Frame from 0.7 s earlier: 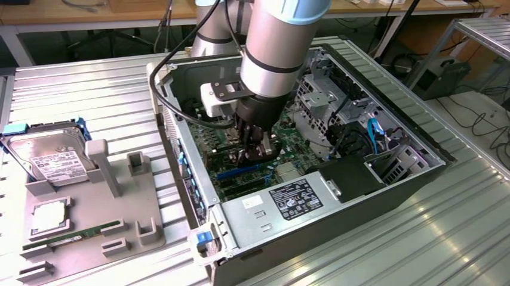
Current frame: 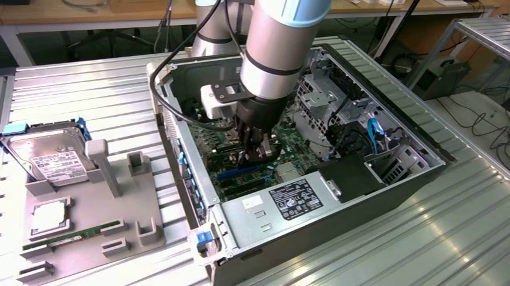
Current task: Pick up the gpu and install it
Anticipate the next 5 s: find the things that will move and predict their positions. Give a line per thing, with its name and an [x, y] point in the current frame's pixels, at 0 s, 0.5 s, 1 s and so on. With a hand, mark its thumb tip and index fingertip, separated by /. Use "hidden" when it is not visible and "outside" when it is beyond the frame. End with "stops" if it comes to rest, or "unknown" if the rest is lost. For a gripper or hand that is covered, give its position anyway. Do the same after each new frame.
small dark graphics card: [255, 156] [254, 156] [251, 156] [249, 157] [247, 157] [246, 158] [246, 160] [245, 161] stops
human hand: outside outside outside outside [503, 229]/[508, 223] [501, 219]/[508, 206] outside outside outside outside outside

